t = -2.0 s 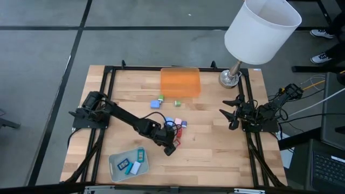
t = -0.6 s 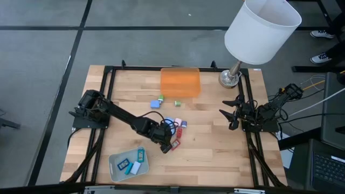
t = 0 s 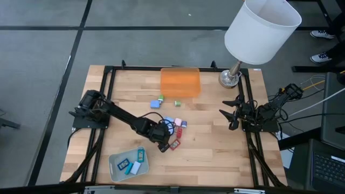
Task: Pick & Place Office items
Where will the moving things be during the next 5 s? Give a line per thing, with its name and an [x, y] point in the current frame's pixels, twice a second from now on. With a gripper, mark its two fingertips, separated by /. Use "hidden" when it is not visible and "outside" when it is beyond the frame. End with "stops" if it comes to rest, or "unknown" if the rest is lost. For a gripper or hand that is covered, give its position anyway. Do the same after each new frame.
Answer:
red eraser: hidden hidden hidden hidden hidden hidden hidden hidden [154, 145] [138, 158] [130, 157]
robot's left gripper: [160, 137]/[165, 145] [160, 138]/[165, 144] [162, 136]/[167, 144] [161, 137]/[167, 145] [160, 137]/[166, 146] [159, 138]/[164, 145] [158, 138]/[161, 143] [159, 136]/[161, 141] [149, 145]/[151, 150] [134, 158]/[137, 164] [125, 155]/[129, 161]

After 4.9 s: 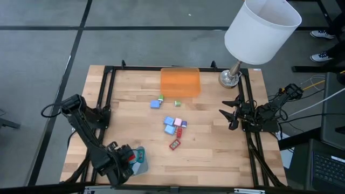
robot's left gripper: [125, 156]/[129, 162] [124, 152]/[129, 158] [142, 148]/[146, 154] [154, 126]/[157, 132] [162, 120]/[165, 127] [166, 133]/[173, 141] [169, 138]/[177, 146] [171, 140]/[179, 147] [169, 140]/[177, 147] [167, 141]/[172, 146] [169, 143]/[172, 147]
robot's right gripper: [219, 110]/[222, 102] [220, 108]/[222, 100] [220, 108]/[222, 100] [220, 108]/[222, 100] [220, 109]/[222, 101] [220, 112]/[221, 103] [220, 117]/[220, 108] stops

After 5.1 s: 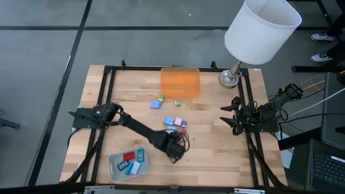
red eraser: [129, 156] [129, 156] hidden [129, 156] hidden hidden hidden hidden hidden hidden [143, 141]
red eraser with label: hidden hidden hidden hidden hidden [138, 152] [143, 148] [146, 145] hidden hidden hidden
grey-blue tray: [129, 164] [129, 164] [129, 164] [129, 164] [129, 163] [130, 161] [132, 159] [136, 155] [139, 153] [141, 151] [143, 149]
robot's left gripper: [168, 146]/[171, 150] [162, 153]/[164, 158] [149, 155]/[153, 159] [137, 165]/[141, 170] [138, 155]/[142, 160] [137, 152]/[140, 155] [143, 146]/[147, 151] [150, 138]/[154, 146] [157, 131]/[162, 138] [160, 125]/[164, 132] [171, 124]/[173, 132]
robot's right gripper: [220, 118]/[220, 109] [220, 118]/[220, 109] [220, 118]/[220, 109] [220, 118]/[220, 109] [220, 118]/[220, 109] [220, 118]/[220, 109] [220, 118]/[219, 109] [219, 114]/[220, 106] [219, 114]/[220, 105] [217, 109]/[219, 101] [206, 102]/[210, 95]

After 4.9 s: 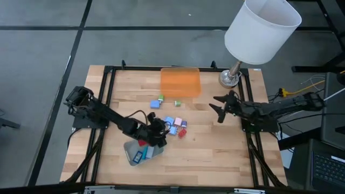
robot's left gripper: [167, 123]/[170, 131] [175, 127]/[176, 135] [181, 135]/[180, 143] [162, 122]/[163, 129] [160, 120]/[160, 127] [160, 120]/[160, 127] [159, 121]/[160, 128] [160, 121]/[160, 129] stops
robot's right gripper: [209, 104]/[212, 97] [197, 101]/[200, 94] [181, 108]/[183, 101] [180, 108]/[182, 101] [177, 110]/[179, 103] [174, 109]/[175, 102] [174, 116]/[175, 109] [181, 128]/[181, 121] [179, 129]/[179, 121] [186, 142]/[186, 134] [183, 144]/[183, 136]

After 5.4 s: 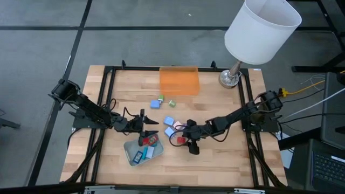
red pencil sharpener: [181, 140] [181, 127] [180, 114] [180, 107] hidden hidden hidden [190, 89] stops
robot's right gripper: [182, 144]/[182, 137] [181, 139]/[181, 136] [177, 135]/[177, 131] [181, 93]/[183, 90] [186, 79]/[188, 76] [179, 84]/[184, 78] [175, 102]/[179, 96] [170, 106]/[174, 100] stops

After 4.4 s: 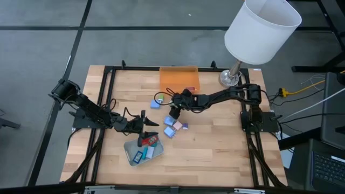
green pencil sharpener: [172, 103] [172, 104] [171, 104] [172, 97] hidden [187, 77] [188, 76] [189, 75] stops
blue charger: [169, 132] [169, 132] [169, 132] [169, 132] [169, 132] [169, 132] [169, 132] [169, 132] [169, 132] [168, 129] [161, 123]
robot's right gripper: [171, 106]/[176, 100] [171, 105]/[175, 100] [170, 109]/[172, 106] [170, 97]/[173, 94] [175, 82]/[181, 78] [168, 100]/[173, 92] [170, 117]/[174, 108] [168, 123]/[171, 115] [168, 126]/[171, 117] [166, 126]/[170, 119] [169, 121]/[172, 113]

